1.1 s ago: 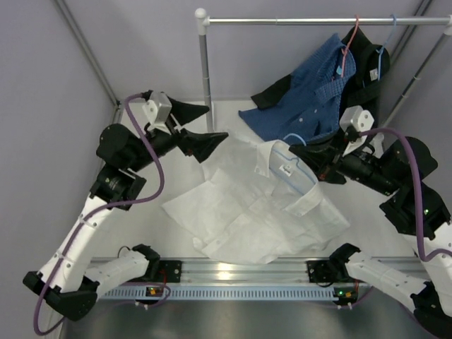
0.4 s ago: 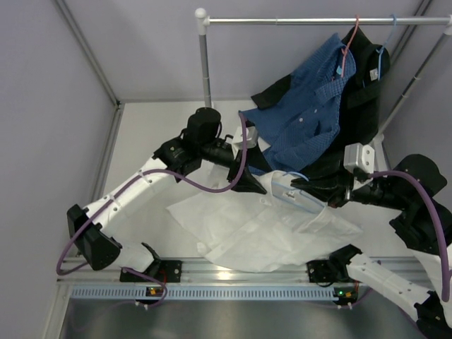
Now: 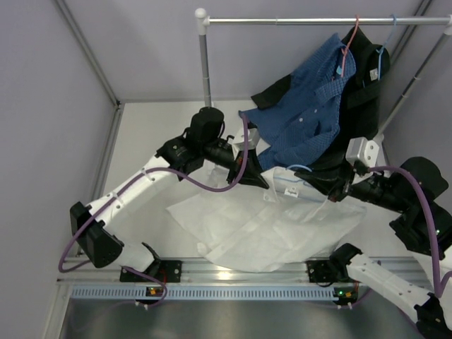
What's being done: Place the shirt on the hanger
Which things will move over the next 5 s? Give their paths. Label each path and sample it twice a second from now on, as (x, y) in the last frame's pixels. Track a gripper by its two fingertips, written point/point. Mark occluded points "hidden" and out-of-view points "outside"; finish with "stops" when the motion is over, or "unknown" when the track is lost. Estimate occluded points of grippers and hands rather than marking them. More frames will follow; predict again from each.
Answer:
white shirt: (263, 218) (253, 208) (252, 210) (254, 212) (259, 214) (267, 195) (278, 144) (275, 132) (268, 141) stops
light blue hanger: (297, 184) (277, 158) (271, 162) (269, 165) (274, 168) (290, 139) (315, 67) (301, 50) (294, 54) stops
robot's left gripper: (270, 185)/(270, 185) (249, 163)/(249, 163) (243, 166)/(242, 166) (241, 174)/(241, 175) (242, 173)/(239, 180) (196, 109)/(219, 129) (155, 163)/(181, 174) (153, 177)/(178, 183) (143, 177)/(169, 178) (138, 176)/(165, 175) (131, 177)/(157, 172)
robot's right gripper: (294, 171)/(295, 170) (308, 183)/(327, 156) (294, 184)/(306, 162) (288, 183)/(291, 173) (293, 183)/(293, 182) (313, 157)/(314, 155) (312, 83)/(314, 83) (299, 57)/(301, 57) (286, 75)/(287, 75) (278, 74)/(312, 75) (337, 129)/(373, 131)

